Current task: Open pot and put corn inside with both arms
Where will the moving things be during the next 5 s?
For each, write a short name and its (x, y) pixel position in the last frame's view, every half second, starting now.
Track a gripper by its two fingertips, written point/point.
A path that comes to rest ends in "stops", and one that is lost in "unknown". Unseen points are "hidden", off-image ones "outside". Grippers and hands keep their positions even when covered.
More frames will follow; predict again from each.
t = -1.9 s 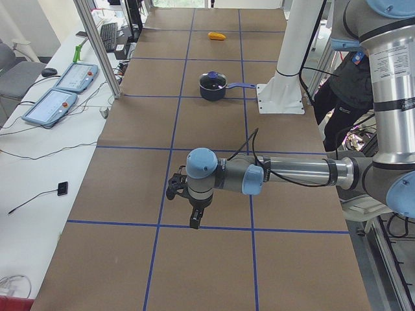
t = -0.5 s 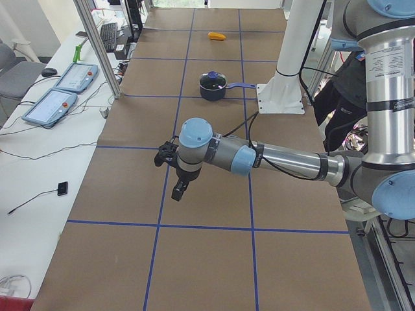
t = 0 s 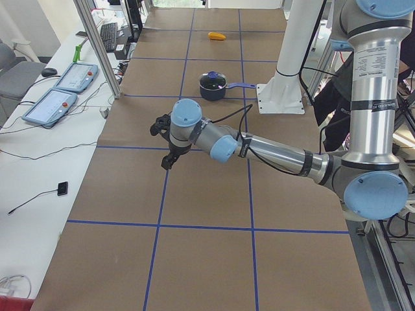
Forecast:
glass lid with blue knob: (213, 79) (213, 79) (213, 79) (213, 79) (213, 79) (213, 79) (213, 79) (211, 81) (205, 89) (200, 98) (194, 125)
robot's left gripper: (169, 168)/(184, 152) (174, 132)/(184, 118) (186, 100)/(194, 89) (197, 82)/(204, 72) (204, 79)/(211, 70) (209, 80)/(215, 71) (210, 81)/(216, 74) (212, 79)/(217, 74) (212, 76)/(217, 71) (202, 88)/(208, 82) (186, 124)/(195, 119)

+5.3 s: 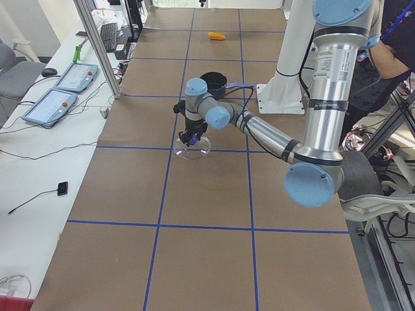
glass lid with blue knob: (192, 146) (197, 161) (203, 176) (207, 187) stops
robot's left gripper: (188, 146)/(198, 141) (199, 178)/(210, 173) (202, 186)/(212, 180) (198, 188)/(214, 178) (181, 195)/(193, 178) (181, 207)/(188, 186) (182, 208)/(188, 185) (182, 205)/(189, 183) stops
robot's right gripper: (202, 8)/(201, 4) (202, 8)/(201, 4) (202, 8)/(200, 4) (202, 8)/(200, 4) (201, 8)/(199, 4) (201, 8)/(199, 4) (204, 15)/(204, 10) (207, 27)/(209, 21) (209, 36)/(211, 30) (212, 40)/(213, 34) (212, 40)/(212, 37)

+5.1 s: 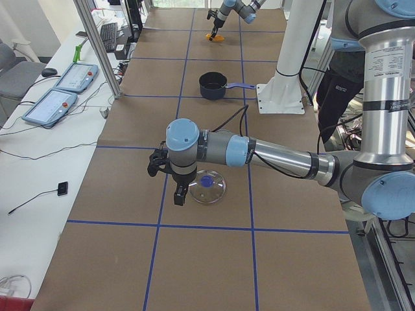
yellow corn cob: (215, 38) (212, 48) (209, 59) (207, 69) (211, 80) (213, 87) stops
robot's left gripper: (182, 202)/(188, 180) (182, 202)/(188, 180) (182, 203)/(189, 181) (182, 204)/(189, 181) (182, 204)/(189, 181) (184, 205)/(190, 182) (189, 210)/(194, 188) (191, 213)/(196, 190) (194, 215)/(199, 192) (197, 217)/(202, 194) (200, 218)/(204, 195)
robot's right gripper: (210, 41)/(211, 39) (198, 50)/(198, 49) (194, 64)/(194, 64) (203, 72)/(203, 72) (206, 76)/(207, 74) (200, 70)/(201, 67) (184, 45)/(186, 39) (187, 17)/(186, 10) (201, 3)/outside (209, 2)/outside (211, 2)/outside

